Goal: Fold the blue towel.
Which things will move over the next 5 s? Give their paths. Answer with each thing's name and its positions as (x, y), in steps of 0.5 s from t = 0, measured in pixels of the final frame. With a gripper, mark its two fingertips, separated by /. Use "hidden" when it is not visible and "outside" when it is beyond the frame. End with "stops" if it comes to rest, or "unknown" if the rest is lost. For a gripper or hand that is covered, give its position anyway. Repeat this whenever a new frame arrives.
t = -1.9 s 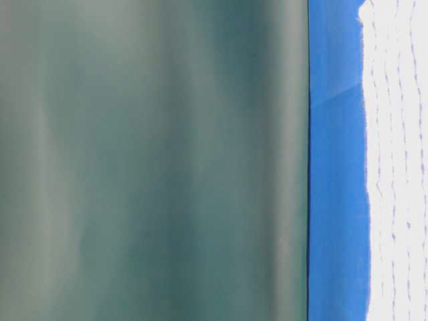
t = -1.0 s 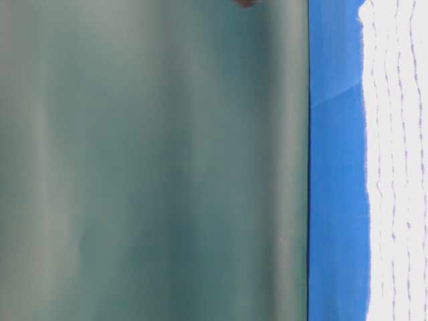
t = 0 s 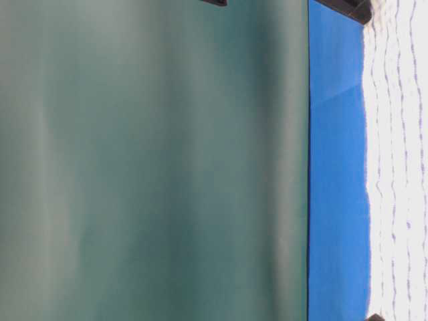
white towel with blue stripes: (399, 157) (398, 159) (389, 160) (379, 160) (369, 163) (379, 166) (424, 121) stops
left gripper: (377, 315)/(383, 320) (370, 316)/(374, 319) (349, 316)/(354, 319) (324, 316)/(330, 320) outside outside outside outside outside outside outside
right gripper: (366, 22)/(370, 17) (364, 23)/(367, 18) (344, 23)/(347, 19) (319, 23)/(323, 19) (312, 1)/(314, 0) outside outside outside outside outside outside

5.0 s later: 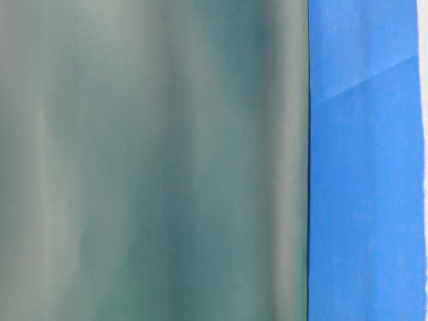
white towel with blue stripes: (424, 120) (424, 120) (419, 159) (369, 162) (359, 158) (348, 138) (329, 86) (328, 58) (364, 79) (373, 140) (383, 160)
left gripper: outside outside outside outside outside (278, 200)/(274, 198) (279, 43)/(274, 41) (273, 2)/(268, 2) (351, 29)/(344, 28) (414, 97)/(408, 95) (427, 172)/(424, 166)
right gripper: outside outside outside outside outside (243, 80)/(247, 77) (232, 132)/(236, 129) (238, 127)/(241, 125) (276, 149)/(279, 146) (298, 183)/(302, 179) (312, 196)/(317, 192)

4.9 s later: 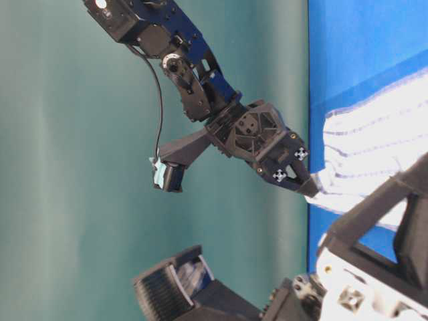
white towel with blue stripes: (383, 160) (383, 159) (383, 159) (384, 159) (384, 159) (384, 159) (384, 159) (383, 160) (375, 160) (368, 157) (367, 155)
left gripper: (427, 160)/(427, 156) (424, 245)/(403, 233) (362, 229)/(347, 221) (299, 212)/(290, 208) (296, 199)/(290, 197) (333, 197)/(329, 194) (348, 200)/(344, 197) (346, 201)/(342, 199) (327, 198)/(323, 195) (315, 193)/(311, 191) (319, 191)/(314, 188)
right gripper: (313, 195)/(318, 192) (308, 199)/(314, 195) (287, 172)/(292, 169) (265, 145)/(271, 142) (287, 132)/(292, 129) (327, 132)/(332, 128) (341, 134)/(345, 131) (340, 135)/(344, 132) (321, 132)/(325, 129) (306, 124)/(312, 120) (306, 113)/(312, 108)

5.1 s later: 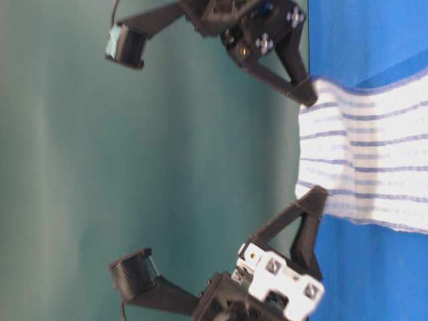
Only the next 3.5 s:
white towel with blue stripes: (366, 154) (382, 141) (411, 152) stops
left gripper: (326, 191)/(321, 187) (389, 203)/(382, 197) (427, 235)/(427, 227) (427, 271)/(427, 234) (359, 305)/(345, 268) outside outside outside
right gripper: (310, 106)/(316, 101) (345, 85)/(353, 79) (424, 72)/(426, 67) (427, 59)/(427, 33) (321, 39)/(341, 18) outside outside outside

